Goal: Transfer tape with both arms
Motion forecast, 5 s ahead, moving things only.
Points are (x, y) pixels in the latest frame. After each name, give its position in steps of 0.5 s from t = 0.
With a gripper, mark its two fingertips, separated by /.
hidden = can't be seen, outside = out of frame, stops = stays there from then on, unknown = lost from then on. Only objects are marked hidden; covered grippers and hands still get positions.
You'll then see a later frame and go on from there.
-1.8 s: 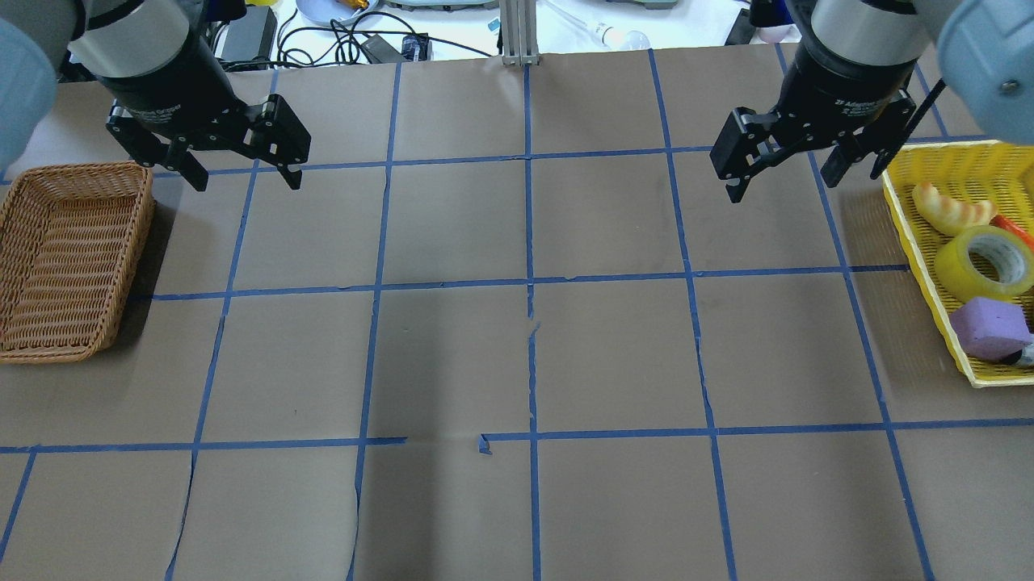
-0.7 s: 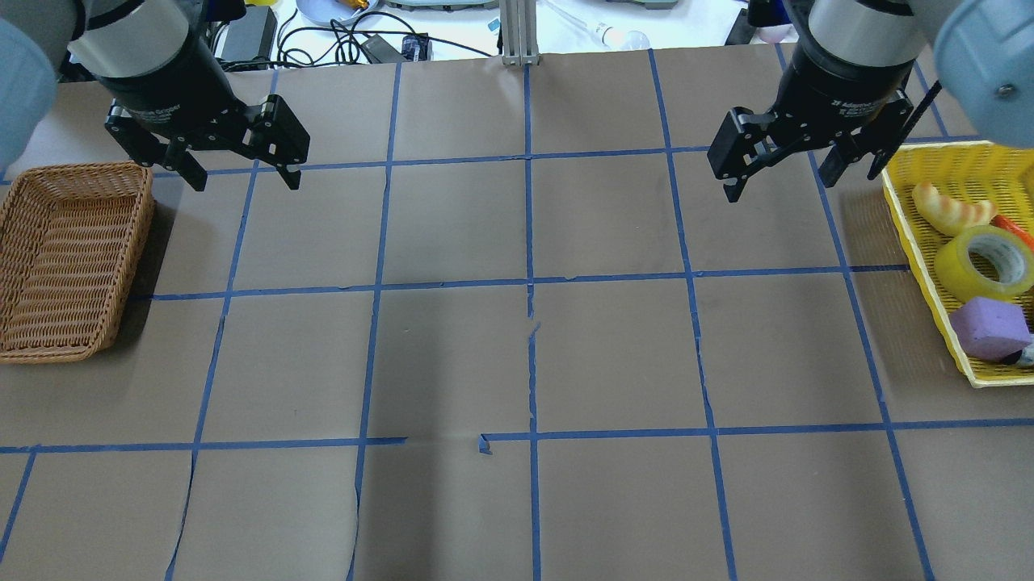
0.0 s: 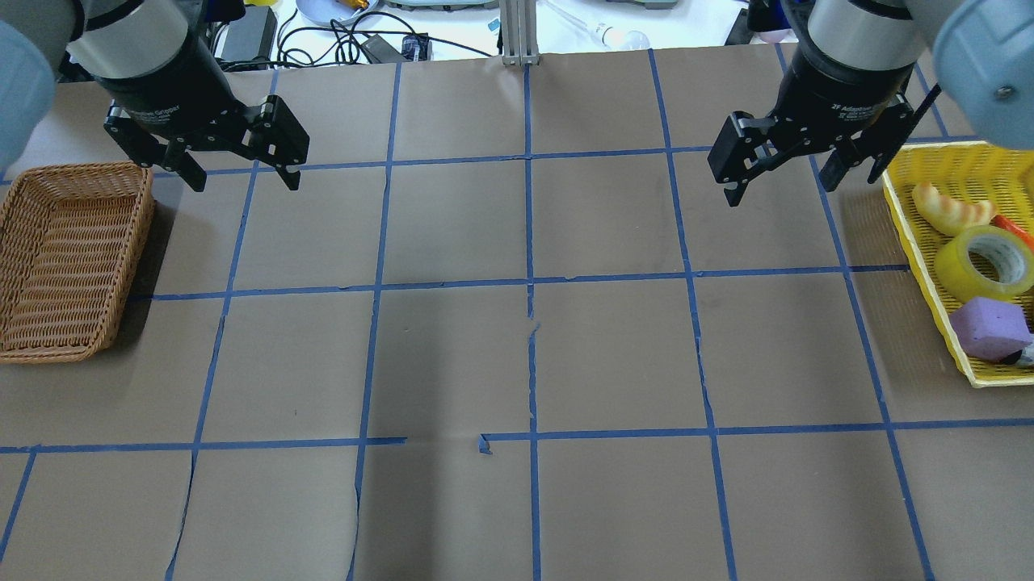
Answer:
yellow tape roll: (986, 263) (986, 263) (986, 263) (986, 263) (986, 263) (986, 263) (986, 263) (986, 266) (1001, 266) (989, 224) (890, 186)
robot's right gripper: (734, 199)/(821, 186) (733, 200)/(821, 187) (740, 194)/(828, 183) (815, 168)/(903, 166) (951, 169)/(1031, 174) (971, 189)/outside (944, 227)/(1012, 239) (945, 249)/(1008, 262) (969, 249)/(989, 253) (968, 201)/(985, 203) (815, 163)/(831, 164)

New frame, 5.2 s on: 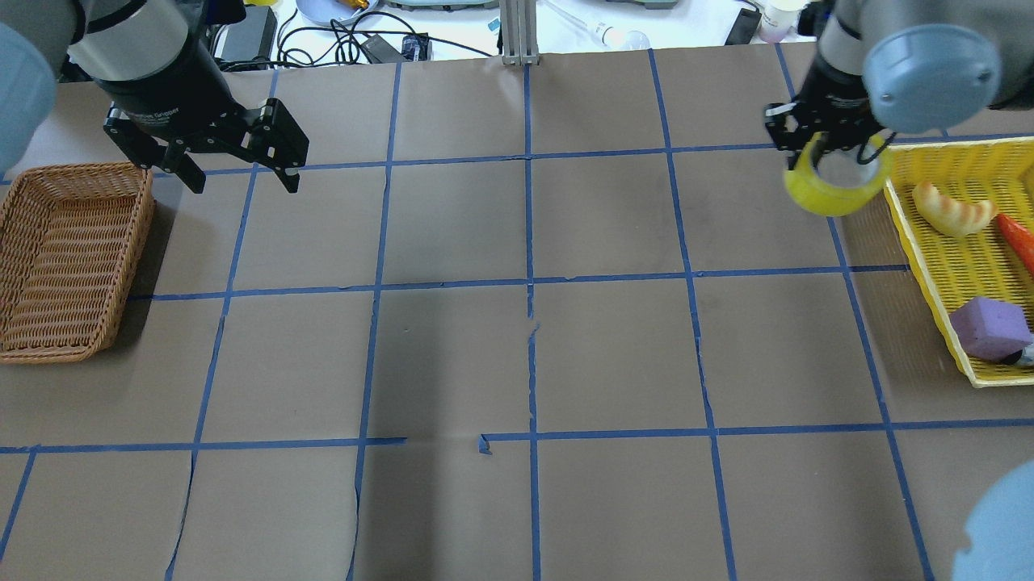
yellow tape roll: (835, 176) (628, 192) (553, 218) (528, 234) stops
robot's left gripper: (207, 188)/(293, 186) (206, 187)/(292, 185) (206, 186)/(292, 185) (206, 187)/(292, 185) (207, 186)/(294, 185) (213, 180)/(299, 176) (325, 167)/(400, 158) (419, 185)/(481, 176) (457, 214)/(513, 208) (474, 231)/(522, 223) (489, 232)/(511, 228)
robot's right gripper: (743, 160)/(759, 160) (578, 179)/(591, 181) (517, 208)/(529, 211) (498, 220)/(512, 224) (493, 195)/(544, 203) (583, 149)/(652, 144) (679, 177)/(760, 164) (698, 186)/(782, 172) (708, 178)/(794, 165) (720, 170)/(807, 160) (724, 170)/(812, 159)

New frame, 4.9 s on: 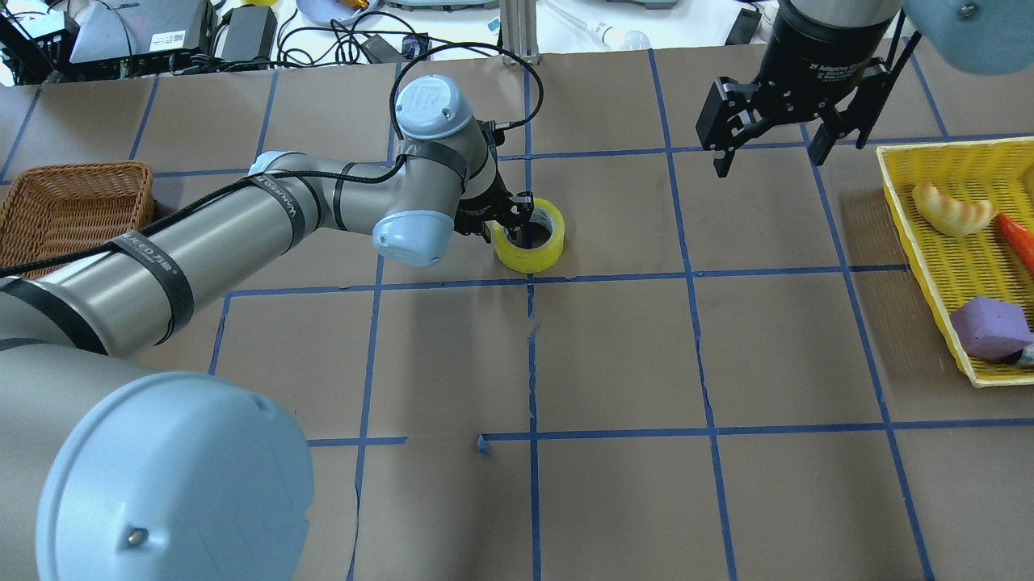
yellow tape roll: (528, 234) (507, 215) (346, 171) (182, 166) (49, 204) (57, 222) (65, 240) (73, 258) stops
robot's left gripper: (486, 238)/(517, 232) (458, 210)/(470, 208) (327, 160)/(340, 158) (110, 161)/(123, 162) (5, 197)/(17, 200) (24, 233)/(34, 236) (35, 241)/(48, 246) outside/(37, 232) (39, 156)/(98, 162) (186, 170)/(261, 161) (231, 170)/(313, 159)

